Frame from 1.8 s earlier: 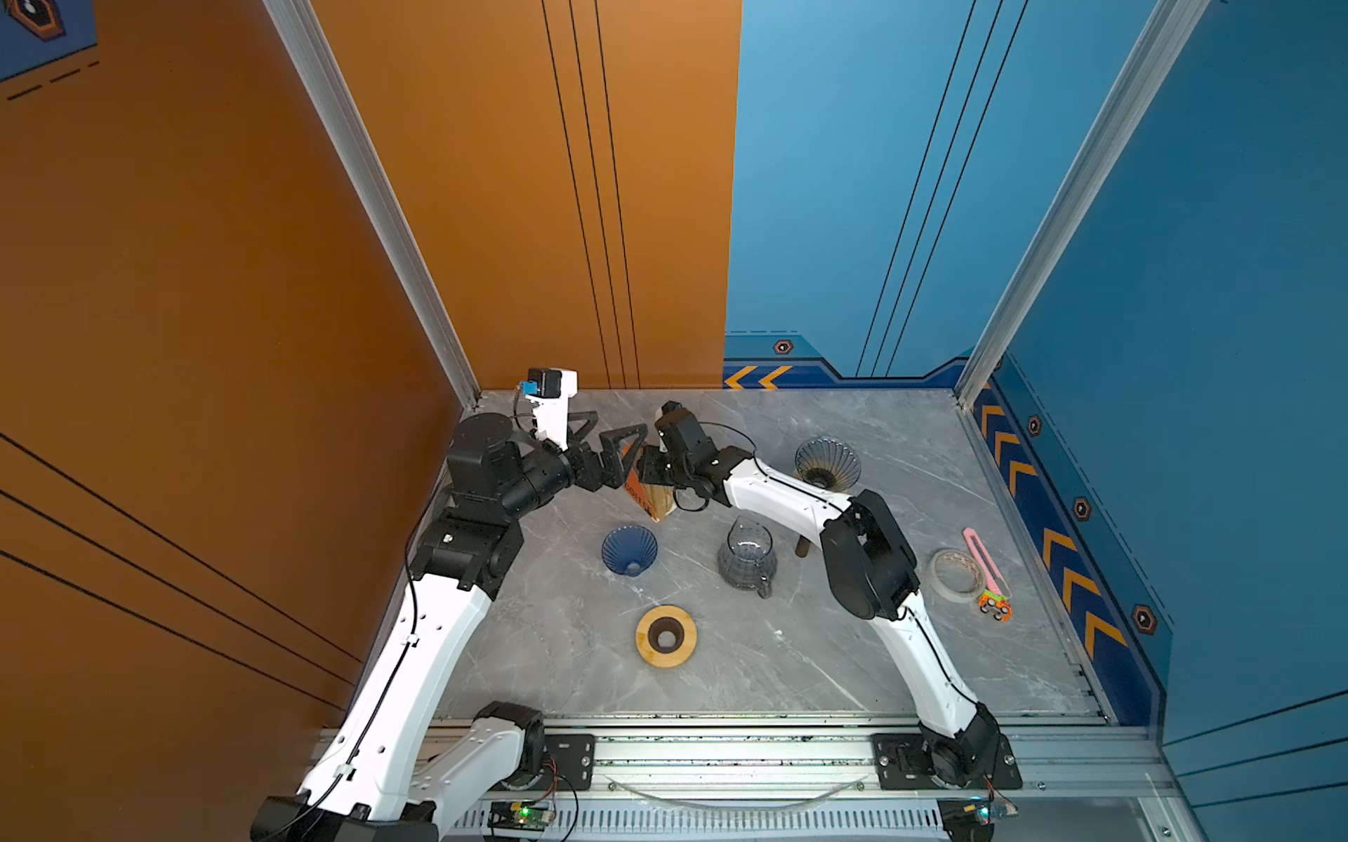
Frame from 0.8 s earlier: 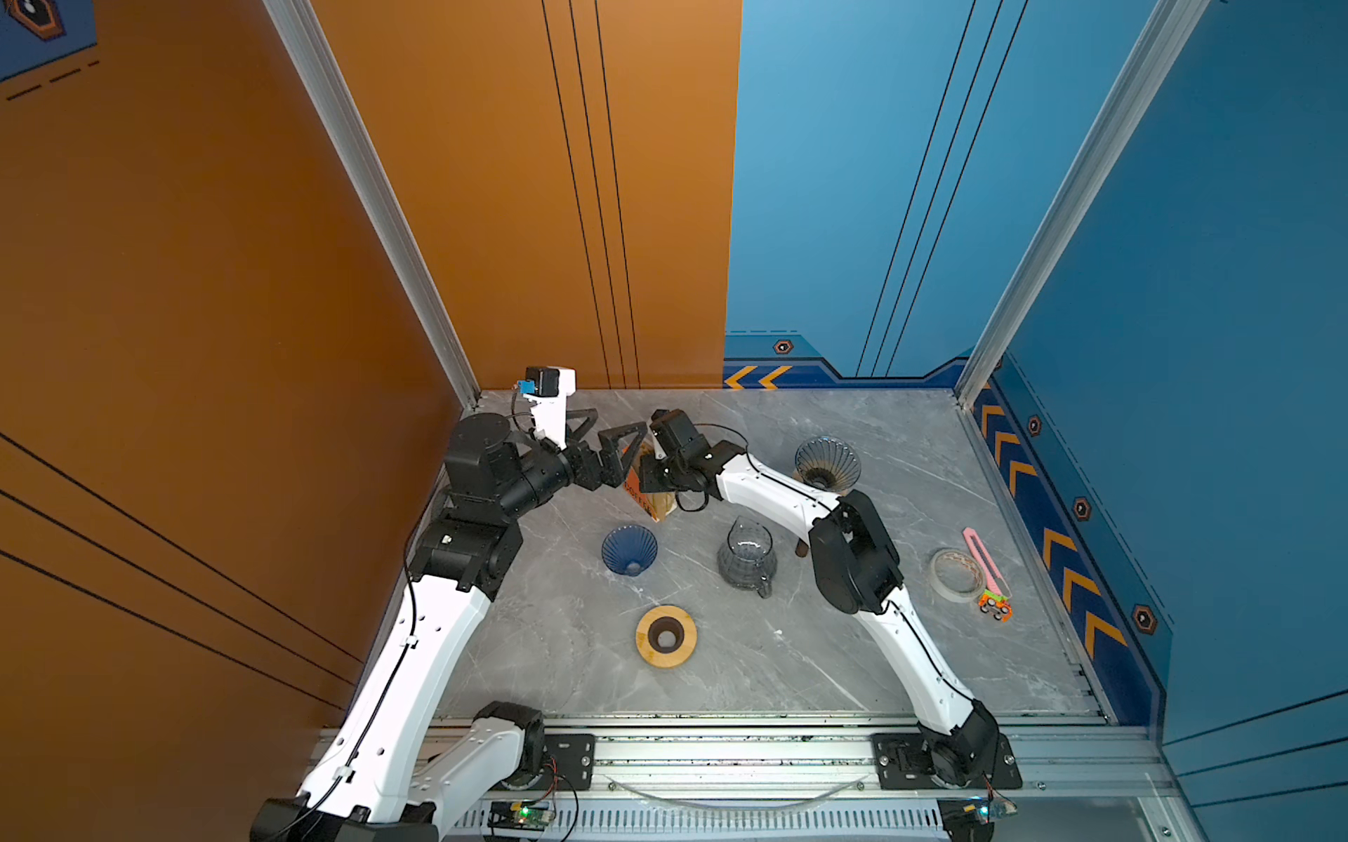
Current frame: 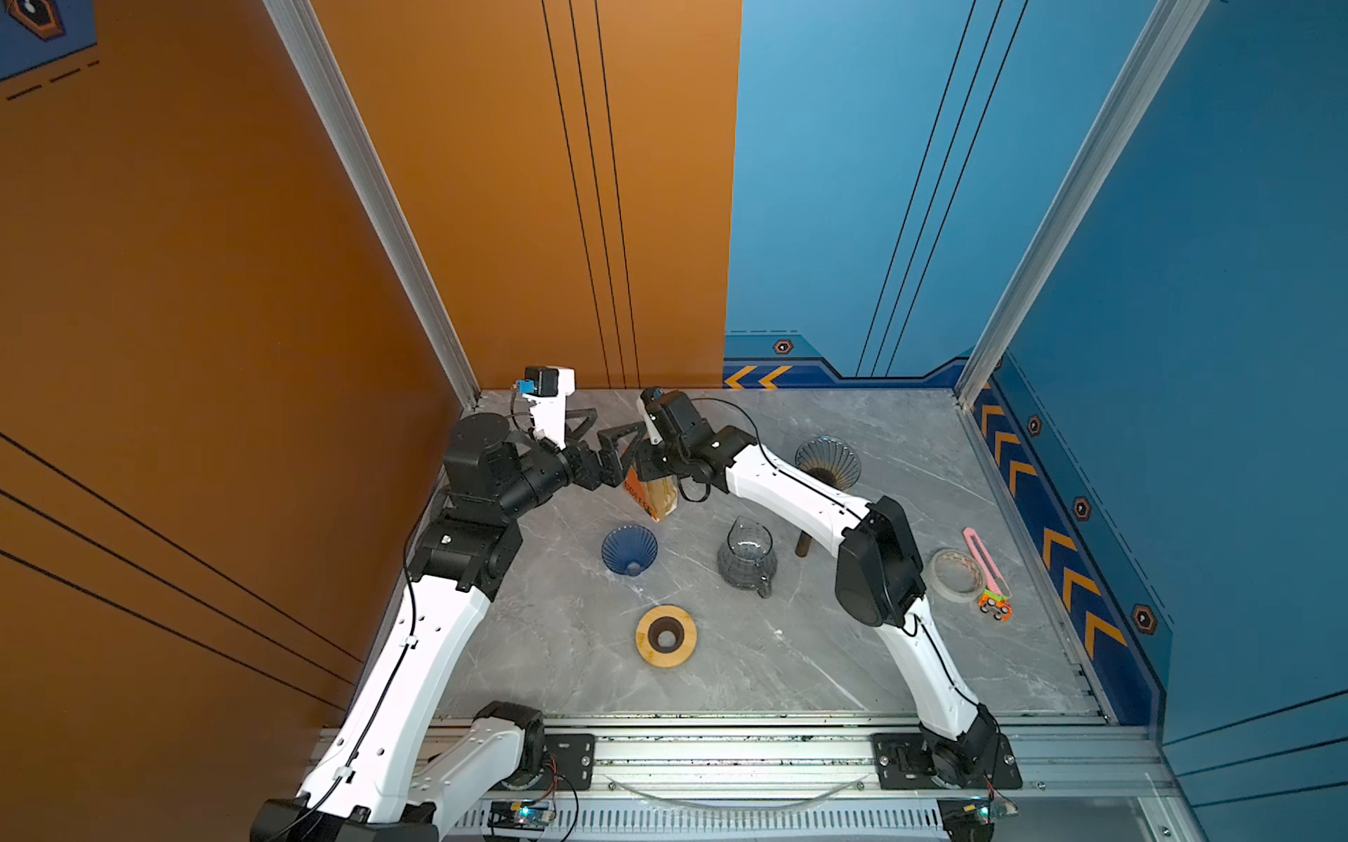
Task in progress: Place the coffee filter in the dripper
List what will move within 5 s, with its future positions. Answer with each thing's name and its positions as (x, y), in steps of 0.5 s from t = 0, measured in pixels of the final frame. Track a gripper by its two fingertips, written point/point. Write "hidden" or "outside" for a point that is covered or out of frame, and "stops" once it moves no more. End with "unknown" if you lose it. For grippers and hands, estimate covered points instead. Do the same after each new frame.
robot's left gripper: (596, 413)/(643, 426) (594, 413)/(641, 425) (596, 436)/(649, 437) (599, 452)/(648, 451) (631, 448)/(657, 449) (637, 459)/(655, 460) (640, 461)/(655, 462) (637, 463)/(647, 464) (631, 461)/(637, 461) (635, 460)/(636, 460) (633, 443)/(634, 443)
robot's right gripper: (641, 456)/(642, 455) (648, 474)/(657, 471) (688, 507)/(707, 500) (755, 527)/(800, 510) (792, 540)/(836, 529) (803, 544)/(848, 533) (807, 547)/(852, 538) stops

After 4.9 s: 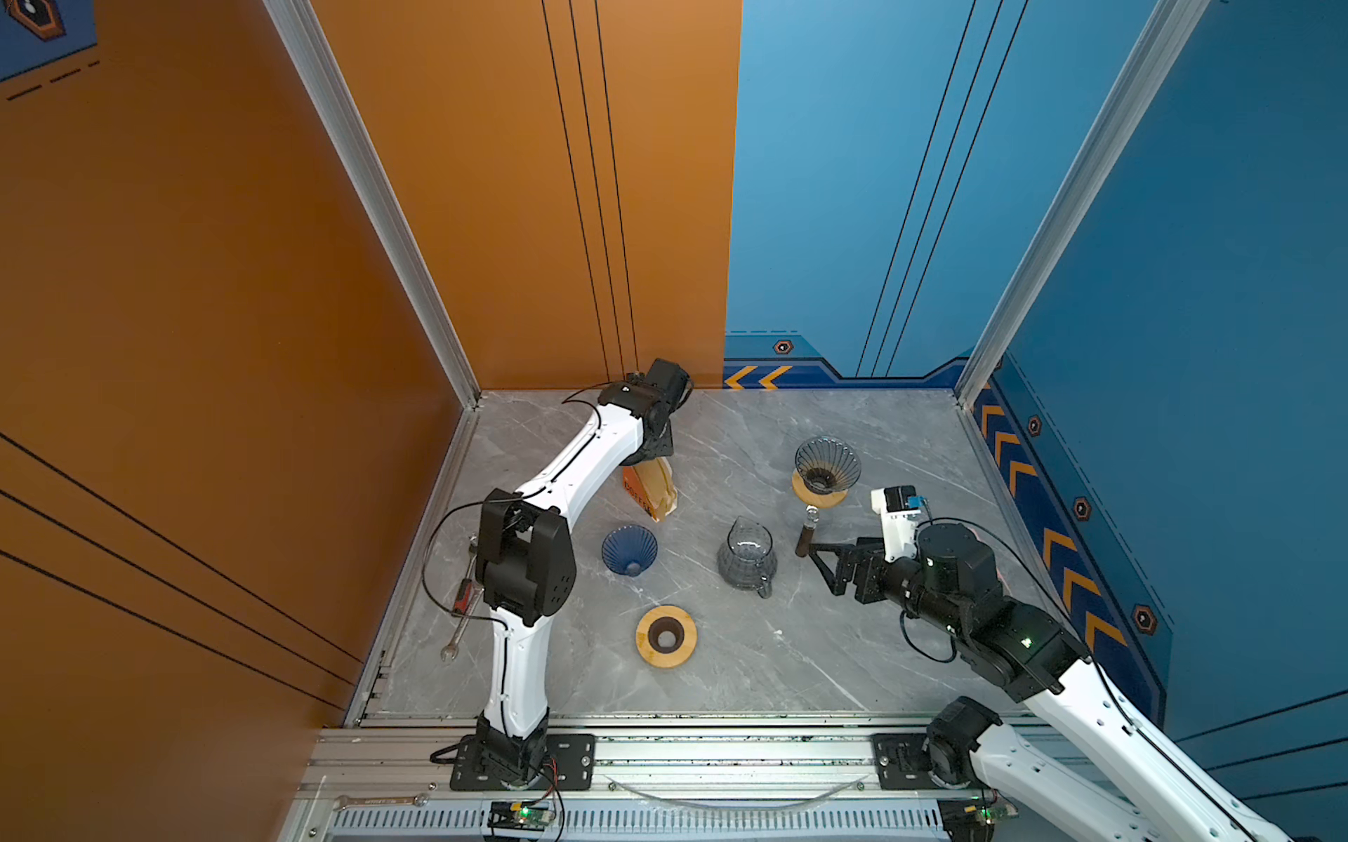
brown paper coffee filter: (657, 480) (670, 473) (682, 465) (756, 451) (800, 458) (810, 465) (812, 467) (813, 467) (815, 465) stops
robot's left gripper: (635, 449)/(636, 449) (632, 438)/(633, 438) (664, 437)/(665, 436) (745, 415)/(747, 414) (791, 433)/(793, 432) (798, 434)/(799, 433) (798, 439)/(799, 438) (798, 439)/(799, 438) (797, 440)/(800, 438) (785, 446)/(807, 436) (761, 456)/(810, 445)
robot's right gripper: (812, 548)/(856, 543) (820, 544)/(865, 540) (842, 533)/(887, 536) (870, 518)/(916, 527) (882, 516)/(928, 529) (862, 480)/(913, 490) (814, 470)/(870, 464) (811, 468)/(869, 456) (825, 458)/(881, 450) stops

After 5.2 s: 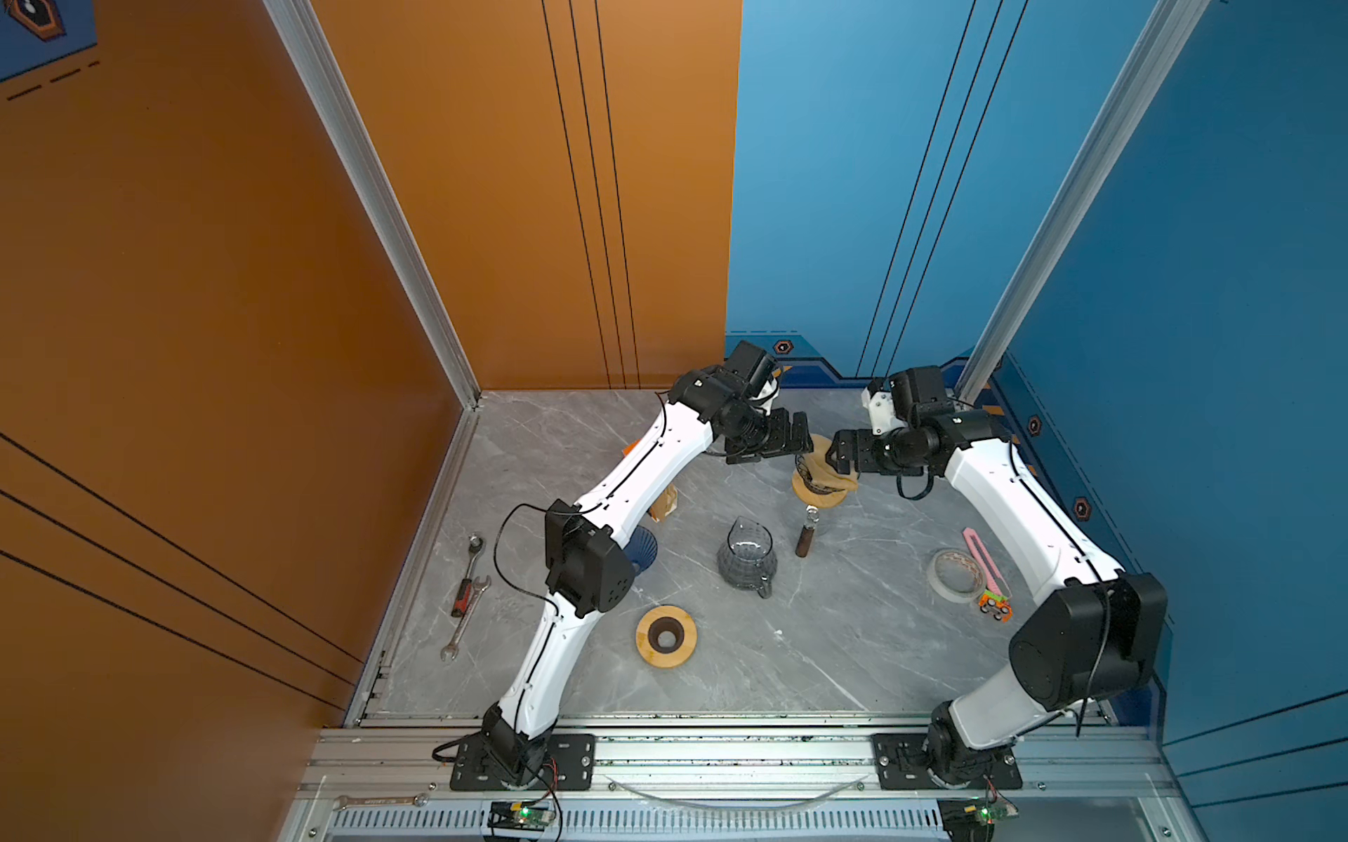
robot's left gripper: (763, 457)/(813, 449) (762, 442)/(813, 456) (747, 458)/(791, 491) (726, 462)/(769, 500) (729, 458)/(772, 496) (724, 455)/(768, 487) stops
robot's right gripper: (830, 458)/(880, 460) (823, 464)/(872, 467) (818, 468)/(867, 472) (816, 473)/(866, 476) (821, 477)/(871, 479) (831, 453)/(883, 456) (846, 445)/(859, 446) (819, 450)/(832, 450) (816, 456)/(835, 454) (815, 464)/(834, 462) (813, 471)/(830, 470)

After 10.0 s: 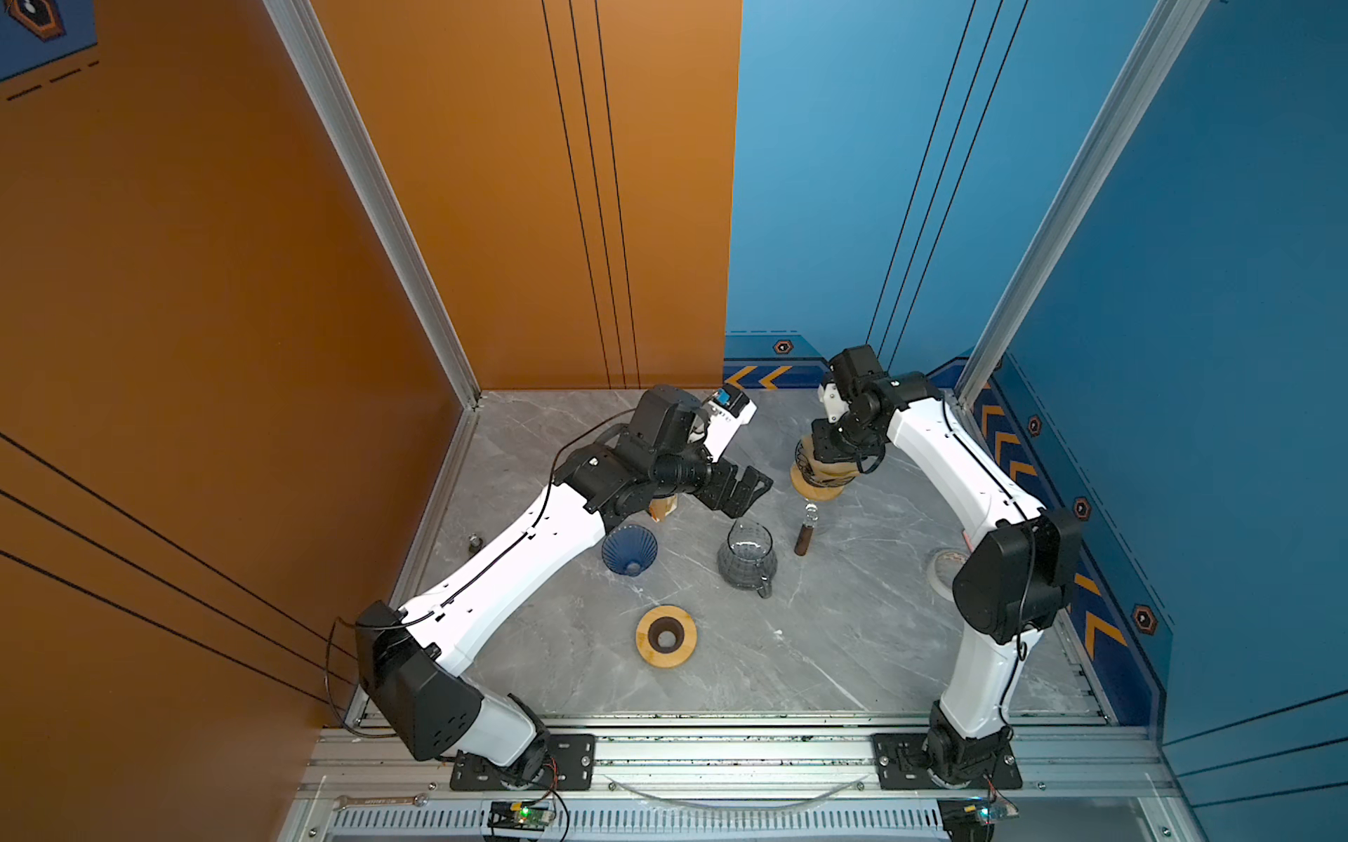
robot's left gripper: (725, 452)/(769, 484) (724, 454)/(770, 483) (749, 447)/(798, 455) (782, 446)/(822, 447) (786, 439)/(819, 439) (796, 446)/(816, 445) (798, 451)/(810, 450) (801, 461)/(812, 459) (795, 459)/(809, 457) (794, 455)/(814, 452) (777, 444)/(808, 440)
robot's right gripper: (818, 455)/(833, 454) (827, 447)/(845, 446) (855, 454)/(884, 461) (848, 457)/(866, 469) (847, 455)/(859, 464) (842, 460)/(848, 465) (843, 457)/(847, 461) (841, 457)/(846, 461) (838, 458)/(848, 465) (840, 451)/(856, 462) (852, 442)/(876, 455)

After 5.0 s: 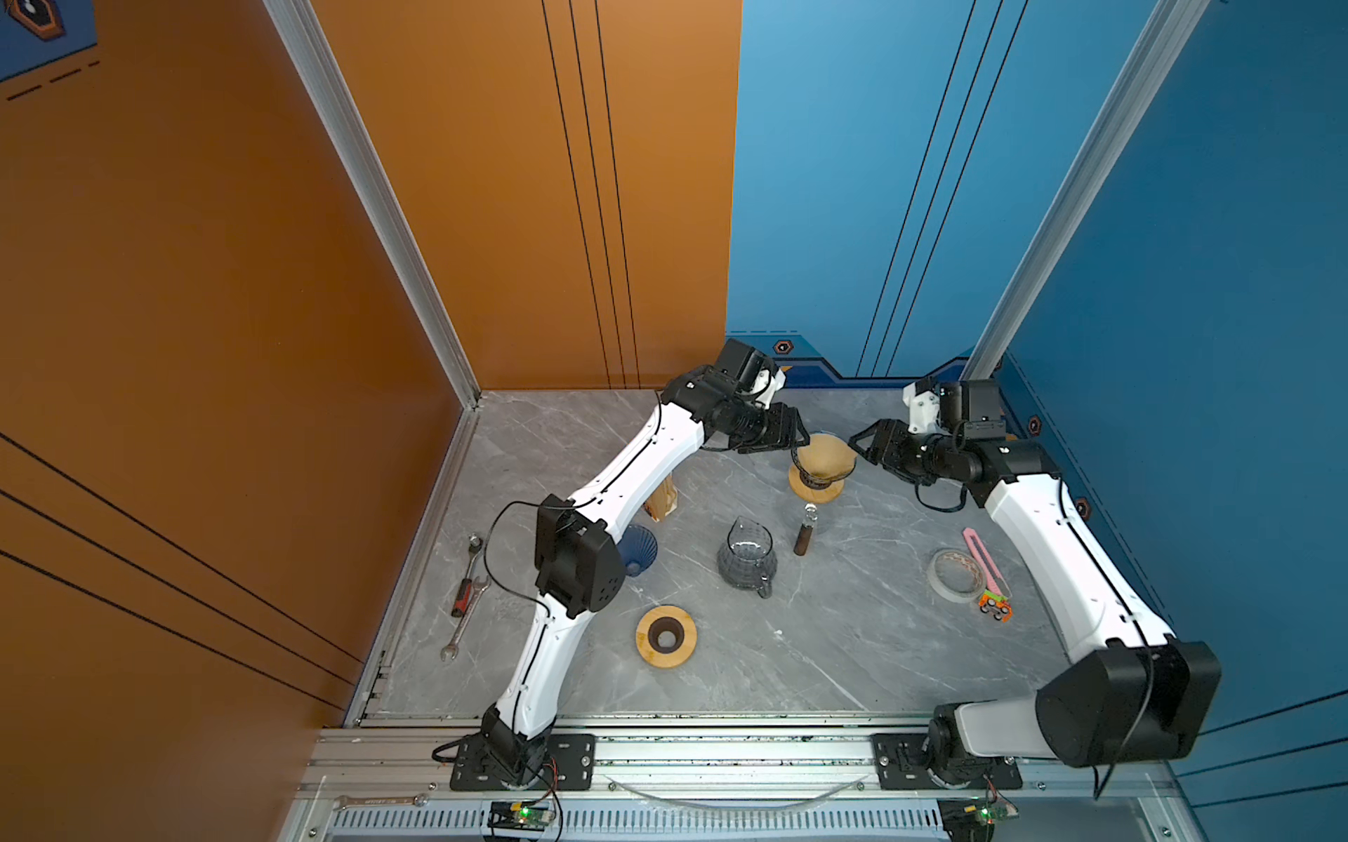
wooden ring with dark centre: (666, 636) (666, 636) (666, 636) (666, 636) (666, 636) (668, 636) (670, 636) (674, 634) (680, 623) (687, 613) (706, 566)
robot's left gripper: (777, 444)/(808, 440) (723, 465)/(759, 469) (640, 568)/(676, 568) (613, 635)/(645, 626) (614, 647)/(643, 633) (624, 646)/(652, 632) (641, 635)/(664, 622) (656, 627)/(670, 618) (661, 628)/(667, 624) (668, 609)/(673, 606) (693, 553)/(698, 550)
robot's right gripper: (852, 442)/(875, 455) (822, 511)/(849, 513) (751, 600)/(772, 593) (705, 622)/(707, 621) (690, 638)/(691, 637) (697, 635)/(698, 634) (700, 634)/(701, 634) (701, 635)/(703, 634) (704, 636)/(705, 636) (710, 591)/(714, 590) (770, 553)/(807, 541)

